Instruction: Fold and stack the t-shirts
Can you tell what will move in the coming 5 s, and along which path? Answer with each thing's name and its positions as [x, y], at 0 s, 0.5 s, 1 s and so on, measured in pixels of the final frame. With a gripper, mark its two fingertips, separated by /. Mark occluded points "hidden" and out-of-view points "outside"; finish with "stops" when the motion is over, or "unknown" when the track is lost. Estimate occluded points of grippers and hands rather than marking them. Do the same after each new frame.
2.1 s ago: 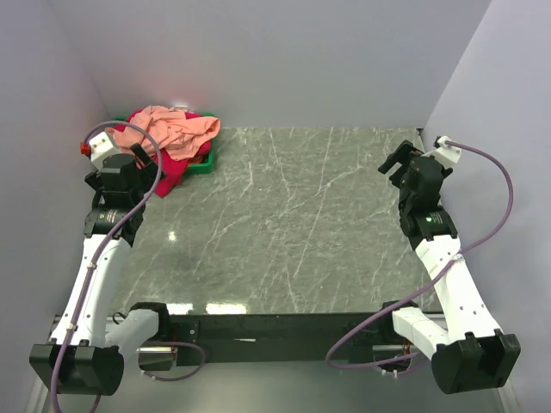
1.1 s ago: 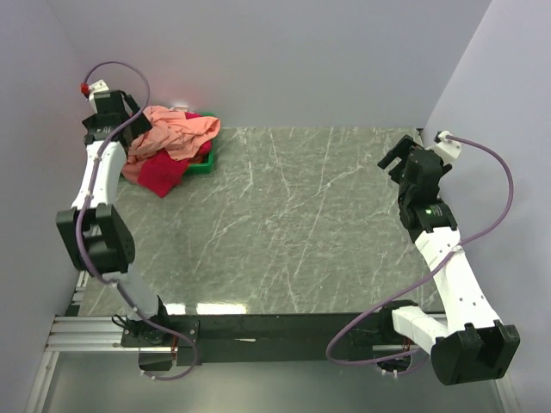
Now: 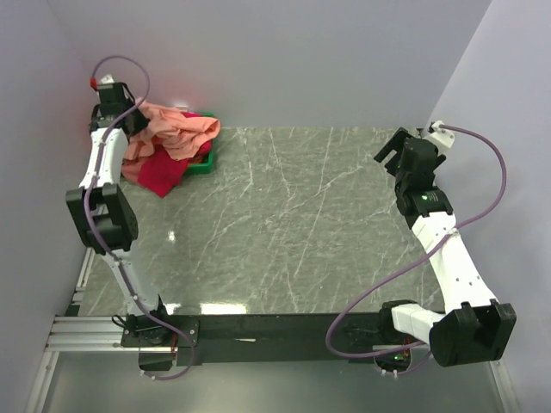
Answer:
salmon pink t-shirt: [165, 135] [217, 102] [256, 111] [278, 185] [279, 187] [279, 187] [279, 187] [279, 186] [283, 178] [300, 156] [297, 182]
robot's left gripper: [145, 122]/[145, 122] [181, 49]/[181, 49] [211, 59]/[228, 59] [218, 185]/[242, 176] [254, 159]/[278, 153] [275, 167]/[298, 165] [275, 176]/[297, 174] [283, 177]/[298, 176] [287, 159]/[287, 159] [255, 98]/[255, 98] [220, 221]/[239, 211]
robot's right gripper: [386, 147]/[410, 163] [380, 146]/[403, 161] [383, 145]/[407, 161] [375, 172]/[398, 186] [353, 209]/[374, 218] [333, 242]/[353, 247] [330, 251]/[350, 255] [335, 246]/[345, 248] [345, 208]/[345, 208] [382, 138]/[382, 138] [357, 230]/[371, 232]

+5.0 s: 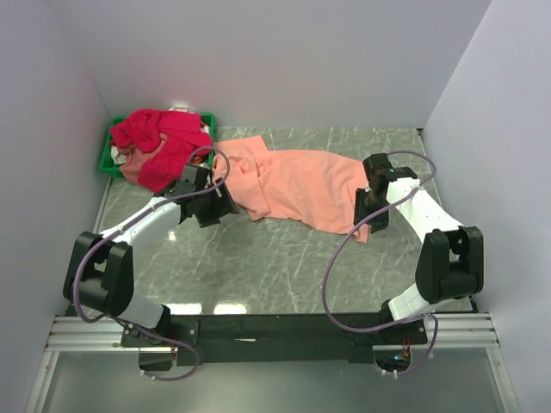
salmon pink t-shirt: [297, 184] [297, 184] [297, 184] [297, 184] [297, 184] [297, 184] [298, 184] [295, 186] [289, 190] [284, 193] [282, 194]
robot's left gripper: [220, 220]/[239, 210] [240, 188]/[259, 181] [247, 170]/[266, 165] [246, 169]/[265, 164] [241, 177]/[260, 173] [240, 169]/[256, 165] [243, 175]/[259, 171] [250, 175]/[254, 174] [229, 180]/[230, 179] [203, 215]/[216, 209] [207, 214]/[220, 206]
robot's right gripper: [357, 229]/[371, 232] [366, 222]/[379, 228] [360, 242]/[370, 247] [361, 240]/[369, 245] [363, 241]/[363, 241] [363, 241]/[363, 241] [363, 238]/[363, 238] [364, 235]/[364, 235] [367, 217]/[367, 217] stops

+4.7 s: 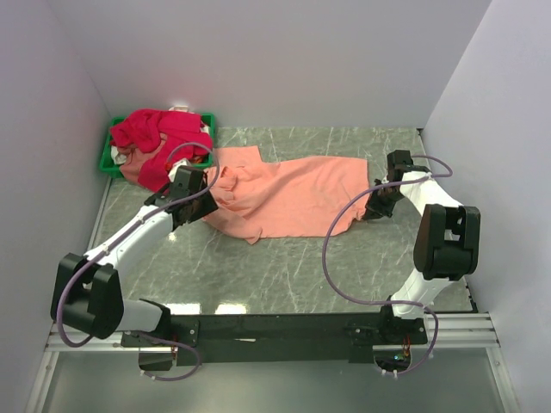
salmon pink t-shirt: [282, 194] [282, 194] [282, 194] [282, 194] [282, 194] [282, 194] [278, 188] [277, 165] [282, 158] [290, 188] [292, 143]
robot's left gripper: [202, 212]/[215, 206] [209, 207]/[223, 200] [212, 203]/[225, 195] [214, 206]/[225, 200] [216, 208]/[223, 205] [219, 211]/[219, 211] [215, 182]/[215, 182] [183, 113]/[183, 113] [105, 79]/[105, 79] [163, 41]/[163, 41] [188, 29]/[188, 29]
robot's right gripper: [364, 218]/[364, 218] [363, 220]/[363, 220] [363, 220]/[363, 220] [363, 220]/[363, 220] [363, 220]/[363, 220] [363, 220]/[363, 220] [367, 193]/[367, 193] [388, 129]/[388, 129] [456, 96]/[456, 96] [448, 91]/[448, 91] [436, 85]/[436, 85]

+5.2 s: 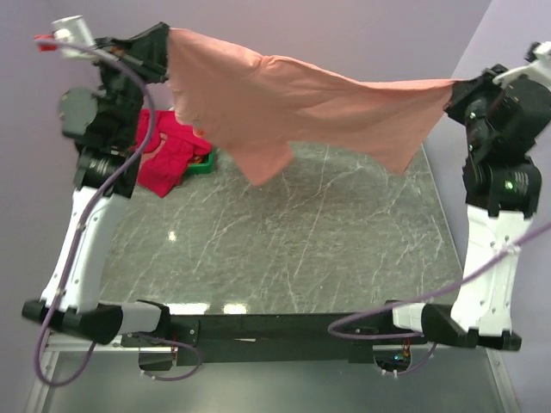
salmon pink t-shirt: [291, 106] [297, 146] [300, 204] [296, 224] [295, 228] [295, 228] [296, 227] [302, 215] stops
robot's left gripper: [163, 23]/[163, 23] [88, 28]/[88, 28] [182, 8]/[182, 8] [240, 96]/[260, 88] [237, 127]/[260, 119] [239, 177]/[262, 170] [241, 180]/[264, 173] [248, 165]/[269, 159] [243, 163]/[265, 156] [208, 181]/[230, 169] [202, 198]/[220, 185]
robot's right gripper: [459, 82]/[459, 82] outside [489, 115]/[489, 115] [427, 134]/[450, 151] [405, 165]/[429, 180] [378, 186]/[400, 201] [371, 200]/[391, 213] [376, 191]/[395, 205] [376, 187]/[395, 200] [355, 191]/[375, 201] [353, 200]/[373, 211]

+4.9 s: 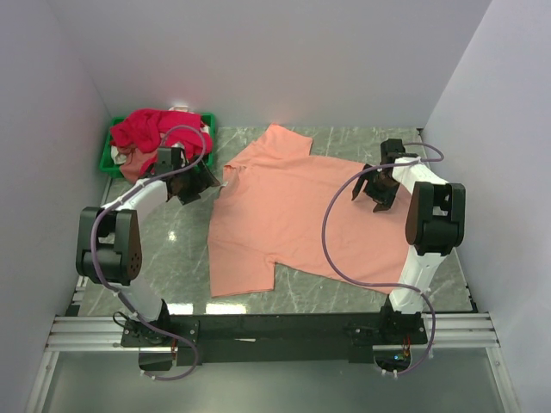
salmon pink t-shirt: [303, 213] [303, 213] [303, 213] [300, 214] [299, 214] [303, 214] [309, 214] [310, 214] [311, 211] [309, 203] [309, 200]
robot's left gripper: [200, 196]/[219, 183] [206, 205]/[221, 194] [214, 202]/[223, 195] [217, 201]/[217, 201] [193, 192]/[201, 188] [208, 197]/[217, 192] [227, 197]/[235, 192] [245, 189]/[253, 184] [247, 178]/[255, 174] [245, 161]/[253, 157] [247, 156]/[255, 150]
robot's right gripper: [353, 200]/[373, 211] [353, 200]/[373, 211] [354, 200]/[374, 211] [355, 200]/[375, 211] [356, 202]/[376, 213] [369, 203]/[388, 215] [373, 203]/[392, 216] [373, 203]/[392, 216] [375, 201]/[393, 213] [374, 189]/[393, 201] [370, 180]/[389, 191]

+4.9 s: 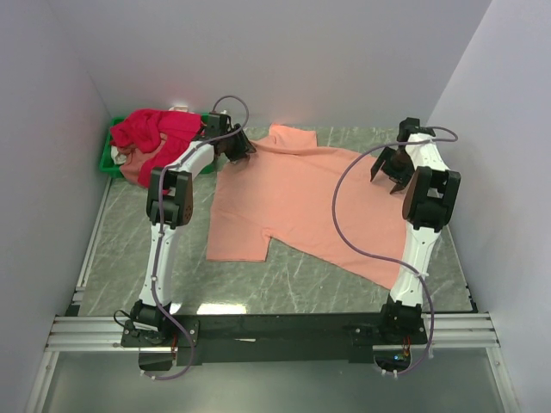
robot's left gripper: [247, 156]/[255, 151] [235, 144]/[246, 139] [206, 212]/[218, 208] [200, 245]/[211, 240] [200, 255]/[210, 251] [211, 249]/[211, 249] [214, 248]/[214, 248] [217, 248]/[217, 248] [219, 244]/[219, 244] stops
robot's right gripper: [371, 181]/[390, 193] [367, 170]/[386, 182] [353, 188]/[373, 199] [350, 194]/[370, 204] [350, 199]/[370, 209] [351, 198]/[372, 209] [356, 223]/[377, 234] [366, 243]/[387, 258] [373, 268]/[393, 284] [379, 273]/[392, 284] [378, 274]/[389, 284]

